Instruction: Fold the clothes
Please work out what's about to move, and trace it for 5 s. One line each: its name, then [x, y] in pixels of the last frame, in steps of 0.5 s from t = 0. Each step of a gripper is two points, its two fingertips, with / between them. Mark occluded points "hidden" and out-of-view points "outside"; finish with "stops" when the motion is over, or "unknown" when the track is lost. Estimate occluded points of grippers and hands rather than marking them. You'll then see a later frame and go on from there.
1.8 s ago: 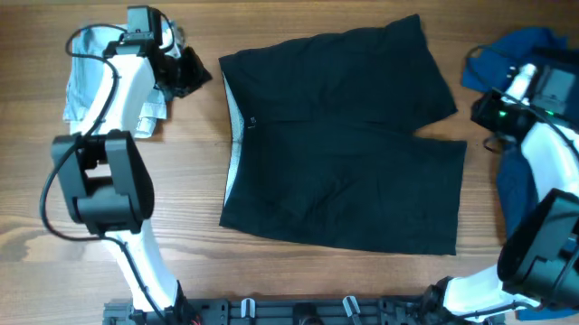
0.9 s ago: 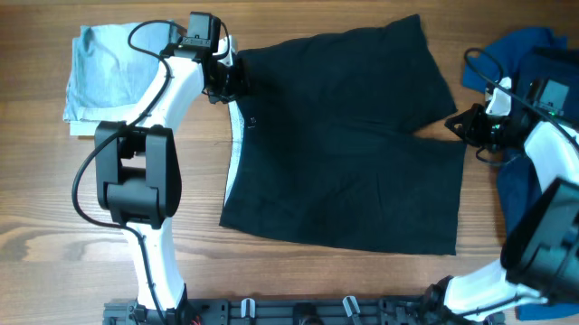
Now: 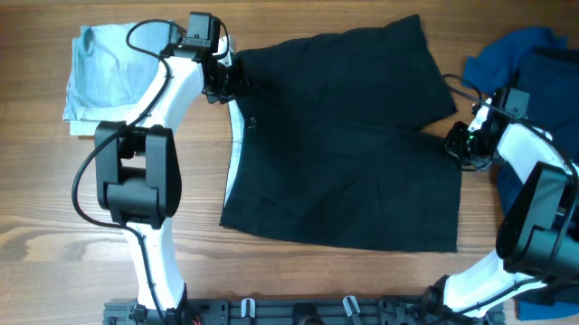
robot's left gripper: [244, 92]/[255, 87] [234, 91]/[237, 89] [222, 114]/[225, 112] [228, 122]/[230, 122] [230, 161]/[237, 159] [231, 155]/[239, 153] [232, 151]/[241, 148] [232, 150]/[241, 148] [235, 153]/[235, 153] [239, 204]/[244, 203] [245, 230]/[245, 230]
robot's right gripper: [449, 150]/[449, 150] [454, 132]/[454, 132] [455, 137]/[458, 138] [455, 170]/[464, 177] [455, 218]/[471, 243] [465, 227]/[476, 258] [457, 218]/[468, 244] [458, 226]/[462, 234] [459, 228]/[459, 228] stops

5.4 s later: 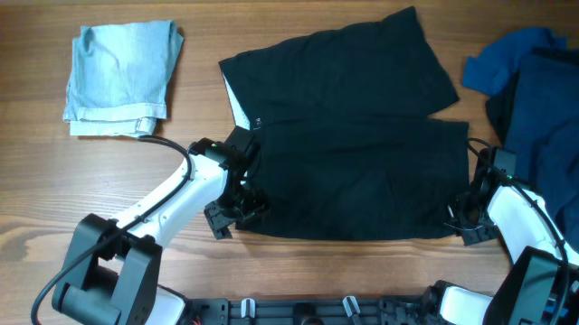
black shorts: [347, 135] [347, 135] [347, 135] [347, 135] [347, 135] [344, 135] [337, 128] [330, 120] [330, 113] [325, 107] [319, 105]
robot's left gripper: [232, 235]/[262, 220] [229, 225]/[259, 209] [231, 237]/[256, 222] [233, 231]/[251, 220] [245, 229]/[246, 229] [235, 223]/[235, 223] [216, 208]/[217, 208] [207, 198]/[207, 198] [209, 140]/[209, 140] [188, 111]/[188, 111] [193, 101]/[194, 100]
robot's right gripper: [458, 226]/[459, 228] [458, 226]/[459, 228] [458, 226]/[459, 226] [458, 226]/[459, 226] [458, 226]/[459, 226] [447, 216]/[447, 216] [469, 199]/[469, 200] [490, 180]/[490, 181] [475, 94]/[475, 94] [428, 39]/[428, 39] [408, 49]/[409, 49]

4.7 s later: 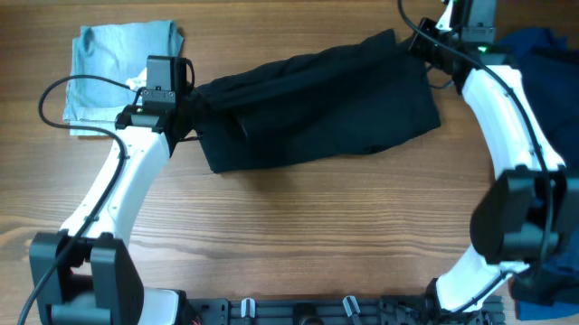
black shorts: [320, 106] [319, 105] [318, 104] [318, 104] [314, 103] [309, 103] stops
robot's left gripper: [191, 107]/[191, 107] [196, 100]/[197, 100] [167, 92]/[200, 69] [194, 72]/[195, 71] [209, 86]/[210, 86] [209, 82]/[209, 82] [241, 58]/[241, 58] [332, 120]/[332, 120] [354, 129]/[354, 129] [368, 138]/[368, 138] [363, 150]/[363, 150]
robot's right gripper: [417, 38]/[418, 38] [406, 45]/[407, 46] [390, 28]/[426, 39] [404, 69]/[404, 69] [383, 131]/[383, 132] [395, 131]/[395, 132] stops

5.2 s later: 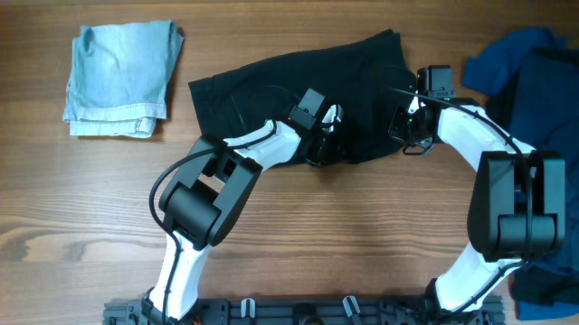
black shorts: [310, 105] [313, 105] [316, 105] [318, 106] [318, 106] [320, 110] [321, 127] stops
robot's left gripper: [353, 157]/[353, 157] [353, 156]/[353, 156] [353, 156]/[353, 156] [367, 129]/[372, 128] [277, 94]/[283, 92] [239, 98]/[247, 94] [232, 102]/[240, 99] [242, 70]/[242, 70] [254, 72]/[255, 72] [247, 83]/[247, 83] [237, 81]/[239, 80]
robot's right gripper: [397, 134]/[397, 134] [415, 134]/[415, 134] [443, 121]/[443, 122] [443, 89]/[443, 89] [414, 88]/[415, 88] [404, 133]/[405, 133] [411, 165]/[411, 165] [425, 72]/[425, 72] [384, 78]/[385, 78] [376, 89]/[377, 89] [383, 80]/[383, 80]

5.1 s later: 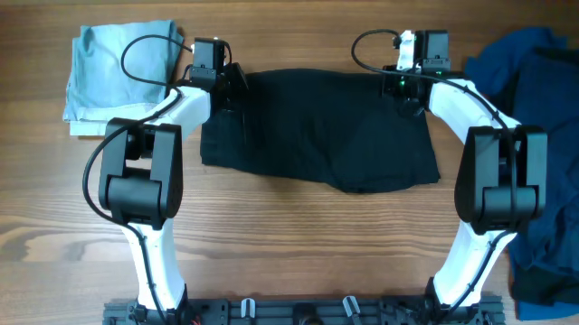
robot's left gripper: [237, 81]/[239, 80] [237, 82]/[239, 81] [237, 81]/[238, 80] [215, 34]/[229, 29] [193, 64]/[193, 64] [197, 78]/[197, 78] [159, 79]/[182, 64] [174, 126]/[206, 105] [188, 146]/[217, 127] [198, 147]/[224, 128] [203, 150]/[230, 132]
robot's right gripper: [387, 78]/[387, 78] [399, 84]/[400, 84] [415, 77]/[415, 77] [429, 37]/[431, 37] [364, 39]/[368, 39] [348, 74]/[351, 74] [365, 56]/[372, 56] [347, 111]/[348, 111] [315, 120]/[315, 120] [300, 135]/[300, 135] [295, 138]/[296, 139]

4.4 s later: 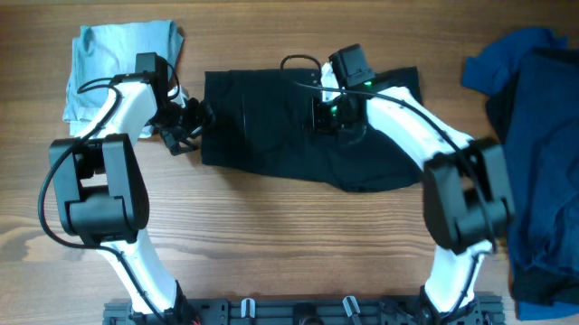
black shorts: [320, 126] [321, 126] [321, 126] [321, 125] [323, 125] [313, 123] [318, 129] [322, 134] [320, 138] [319, 141] [318, 142]
robot's left gripper: [197, 147]/[223, 127] [203, 150]/[230, 131] [203, 150]/[229, 133] [226, 145]/[227, 145] [224, 133]/[225, 132] [217, 125]/[218, 125] [220, 128]/[220, 128] [229, 151]/[229, 151] [231, 130]/[231, 130] [247, 141]/[247, 141] [242, 146]/[243, 146]
robot's right gripper: [305, 127]/[305, 127] [295, 139]/[295, 139] [298, 136]/[298, 136] [298, 136]/[298, 136] [320, 129]/[321, 130] [310, 153]/[310, 153] [303, 162]/[303, 162] [305, 117]/[306, 117] [291, 129]/[292, 129] [278, 124]/[278, 124] [276, 110]/[276, 110]

